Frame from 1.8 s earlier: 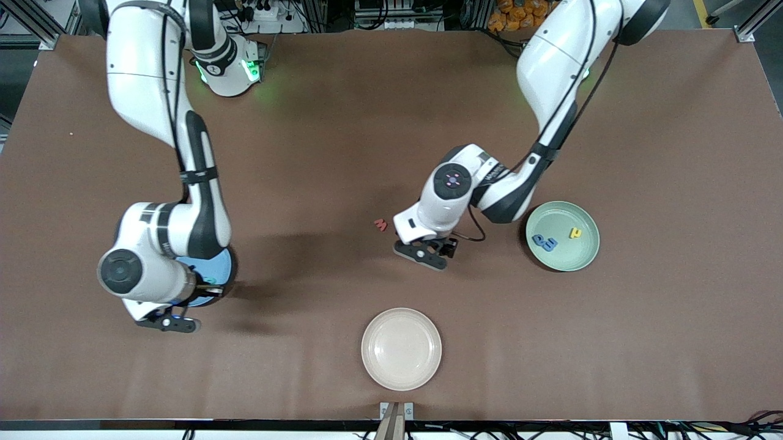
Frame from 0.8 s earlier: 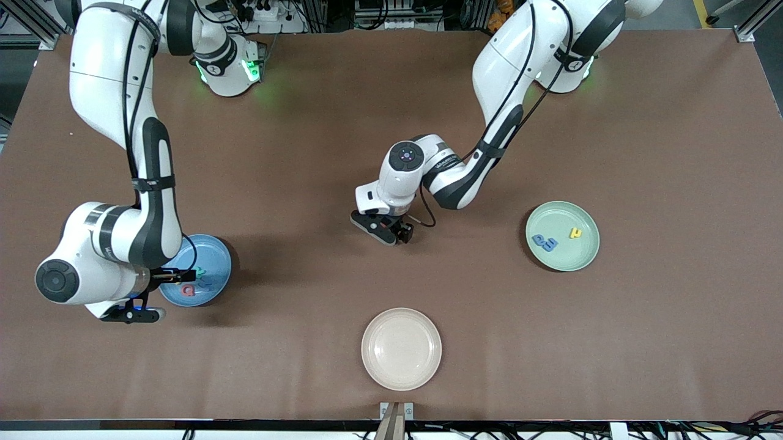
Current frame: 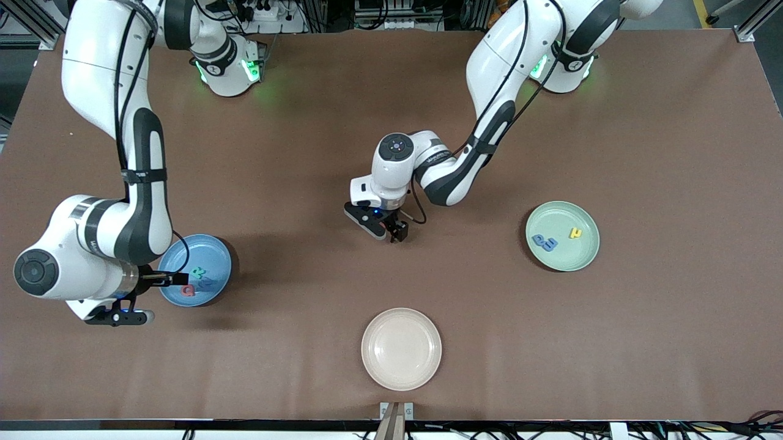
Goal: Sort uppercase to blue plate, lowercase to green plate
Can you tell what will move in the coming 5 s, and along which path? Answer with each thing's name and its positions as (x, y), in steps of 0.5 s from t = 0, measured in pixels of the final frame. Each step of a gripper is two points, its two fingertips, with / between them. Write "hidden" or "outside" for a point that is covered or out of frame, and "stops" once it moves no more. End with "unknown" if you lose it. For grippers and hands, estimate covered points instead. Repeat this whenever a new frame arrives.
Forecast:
robot's left gripper: (368, 221)/(391, 240) (369, 220)/(392, 238) (371, 215)/(393, 232) (374, 218)/(390, 230) (375, 218)/(390, 230) (374, 222)/(388, 234) (372, 221)/(386, 232) (373, 220)/(387, 231) (373, 221)/(384, 230) (375, 221)/(385, 229) (391, 222)/(401, 230)
robot's right gripper: (150, 280)/(185, 280) (139, 268)/(175, 268) (119, 251)/(159, 249) (72, 226)/(121, 225) (31, 186)/(84, 185) (33, 162)/(86, 160) (37, 163)/(89, 161) (45, 171)/(96, 169) (36, 170)/(87, 170) (29, 170)/(79, 170) (27, 170)/(78, 171)

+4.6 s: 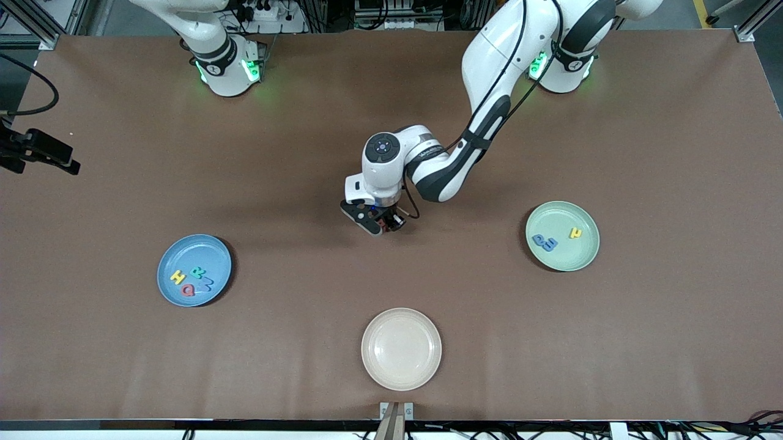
red foam letter: (380, 224) hidden hidden hidden hidden hidden hidden hidden hidden hidden (555, 236)
robot's left gripper: (377, 221)/(387, 228) (398, 222)/(408, 230) (441, 222)/(453, 229) (521, 241)/(534, 248) (546, 237)/(558, 244) (540, 217)/(552, 224) (536, 216)/(548, 223) (542, 223)/(554, 230) (549, 225)/(577, 241) (549, 236)/(585, 246) (580, 226)/(623, 226)
robot's right gripper: (28, 170)/(78, 171) (27, 170)/(77, 171) (29, 171)/(79, 172) (41, 173)/(91, 172) (56, 173)/(106, 170) (52, 173)/(102, 171) (38, 168)/(87, 167) stops

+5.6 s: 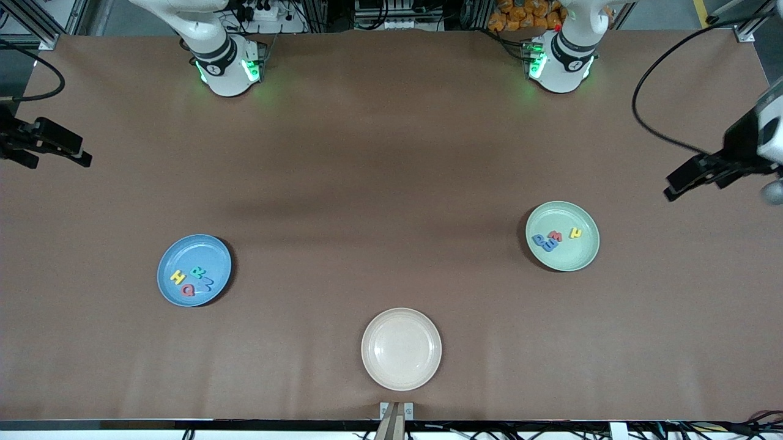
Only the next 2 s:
robot's left gripper: (669, 198)/(714, 186) (687, 171)/(734, 159) (660, 172)/(708, 167) (618, 174)/(665, 171) (637, 176)/(686, 171)

